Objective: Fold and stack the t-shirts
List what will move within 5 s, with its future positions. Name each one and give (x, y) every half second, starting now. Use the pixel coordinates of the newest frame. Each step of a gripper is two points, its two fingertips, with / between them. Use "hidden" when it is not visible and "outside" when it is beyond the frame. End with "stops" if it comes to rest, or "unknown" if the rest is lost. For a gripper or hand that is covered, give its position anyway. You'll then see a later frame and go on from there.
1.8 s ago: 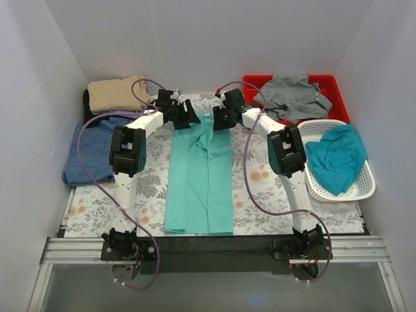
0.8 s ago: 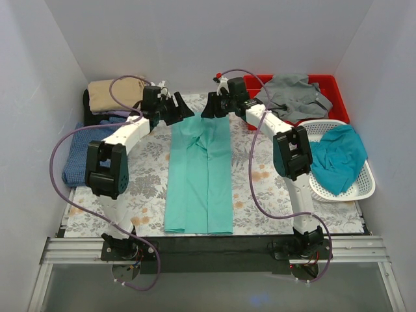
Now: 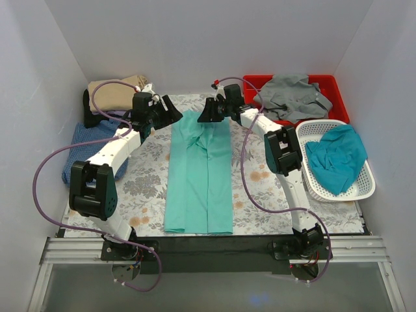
robot's left gripper: (170, 121)/(182, 115) (169, 121)/(182, 115) (169, 121)/(182, 116) (169, 122)/(182, 116) (170, 123)/(182, 118) (173, 127)/(185, 122) (189, 134)/(199, 130) (203, 147)/(213, 144) (200, 147)/(211, 144) (197, 146)/(209, 143) (201, 144)/(204, 143)
robot's right gripper: (198, 121)/(203, 120) (199, 122)/(200, 122) (199, 122)/(199, 122) (205, 129)/(205, 129) (209, 123)/(209, 123) (213, 125)/(217, 125) (215, 139)/(219, 137) (223, 147)/(227, 146) (222, 148)/(226, 147) (221, 151)/(225, 150) (221, 152)/(224, 151)

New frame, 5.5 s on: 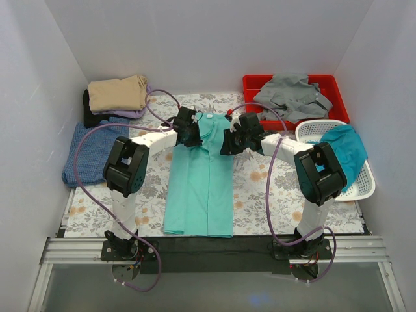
robot's left gripper: (201, 144)/(202, 144) (196, 155)/(198, 155) (187, 151)/(201, 147) (189, 139)/(204, 136) (189, 144)/(204, 140) (193, 146)/(194, 146) (184, 145)/(198, 143) (191, 146)/(194, 146) (192, 148)/(193, 148) (189, 132)/(191, 132) (187, 143)/(200, 141)
robot's right gripper: (221, 152)/(224, 152) (221, 153)/(224, 152) (219, 147)/(222, 147) (209, 137)/(212, 137) (206, 134)/(209, 133) (207, 136)/(210, 135) (207, 134)/(209, 133) (207, 136)/(210, 135) (208, 138)/(210, 137) (207, 138)/(210, 137) (213, 140)/(216, 140)

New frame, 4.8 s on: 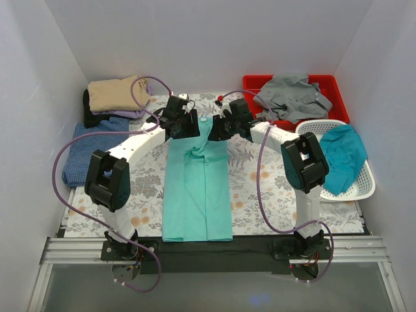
mint green t-shirt: (198, 181) (198, 181) (198, 181) (198, 180) (198, 177) (203, 166) (207, 163) stops
robot's left gripper: (187, 136)/(199, 134) (183, 147)/(199, 143) (166, 180)/(182, 174) (172, 145)/(188, 138) (180, 129)/(194, 123) (176, 122)/(190, 115) (172, 127)/(189, 119) (170, 181)/(188, 172) (173, 210)/(193, 200) (174, 222)/(193, 211) (180, 217)/(195, 208)
robot's right gripper: (208, 139)/(211, 138) (222, 143)/(225, 142) (229, 179)/(233, 177) (212, 138)/(217, 137) (212, 134)/(216, 133) (214, 119)/(220, 118) (222, 118)/(228, 116) (246, 167)/(253, 166) (248, 205)/(254, 204) (246, 213)/(252, 212) (243, 205)/(248, 205)

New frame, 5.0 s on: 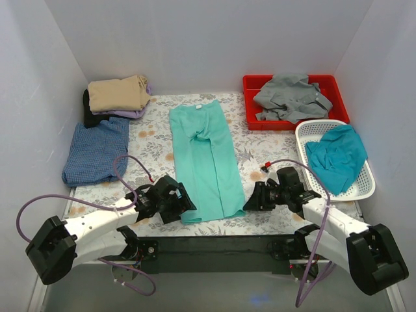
mint green t-shirt: (207, 162) (207, 162) (207, 162) (207, 162) (207, 162) (206, 161) (204, 155) (202, 146) (202, 142) stops
robot's left gripper: (180, 217)/(195, 208) (181, 217)/(193, 210) (182, 217)/(195, 210) (184, 218)/(192, 213) (186, 219)/(187, 219) (187, 213)/(189, 213) (188, 201)/(190, 201) (179, 171)/(180, 170) (180, 159)/(182, 158) (165, 155)/(183, 146) (178, 158)/(196, 150)
robot's right gripper: (243, 207)/(248, 207) (242, 206)/(247, 207) (242, 202)/(249, 202) (239, 212)/(246, 212) (242, 212)/(242, 212) (238, 206)/(238, 206) (230, 185)/(230, 185) (223, 163)/(223, 163) (224, 152)/(224, 152) (224, 142)/(231, 141) (223, 140)/(230, 139)

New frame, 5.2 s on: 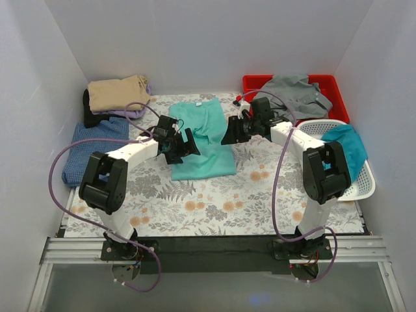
mint green t-shirt: (202, 140) (202, 140) (202, 139) (201, 139) (200, 139) (200, 139) (200, 139) (201, 139) (201, 141) (206, 159) (209, 171)
robot's left gripper: (182, 161)/(200, 153) (180, 148)/(198, 140) (173, 155)/(190, 147) (170, 151)/(189, 144) (160, 170)/(179, 160) (167, 180)/(184, 170) (174, 176)/(188, 167) (181, 174)/(182, 173) (177, 179)/(179, 178) (183, 195)/(184, 195) (183, 204)/(184, 203)
robot's right gripper: (221, 143)/(228, 142) (220, 150)/(225, 150) (222, 150)/(228, 150) (224, 145)/(231, 144) (233, 162)/(240, 160) (232, 169)/(239, 169) (229, 167)/(235, 168) (229, 168)/(229, 168) (230, 172)/(230, 172) (232, 191)/(232, 191) (238, 202)/(238, 202)

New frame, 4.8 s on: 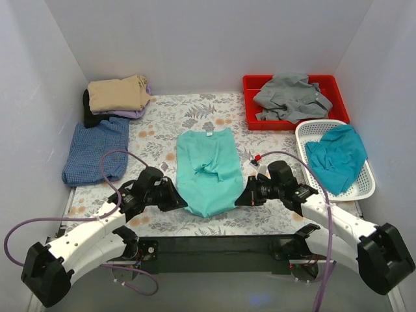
mint green t-shirt: (209, 172) (209, 168) (208, 161) (208, 156) (207, 146) (206, 136) (206, 133) (206, 133) (205, 142) (203, 162) (202, 176)
robot's left gripper: (186, 204)/(187, 204) (183, 193)/(185, 192) (187, 173)/(189, 172) (183, 156)/(184, 155) (181, 133)/(182, 133) (164, 120)/(175, 113) (169, 129)/(181, 122) (172, 135)/(183, 129) (178, 138)/(188, 132) (179, 157)/(182, 155) (171, 172)/(181, 166)
robot's right gripper: (235, 202)/(235, 202) (237, 193)/(237, 193) (231, 166)/(231, 166) (233, 150)/(233, 150) (228, 132)/(228, 132) (226, 112)/(233, 112) (228, 120)/(235, 119) (226, 122)/(233, 121) (225, 132)/(233, 130) (230, 153)/(233, 152) (230, 180)/(238, 177)

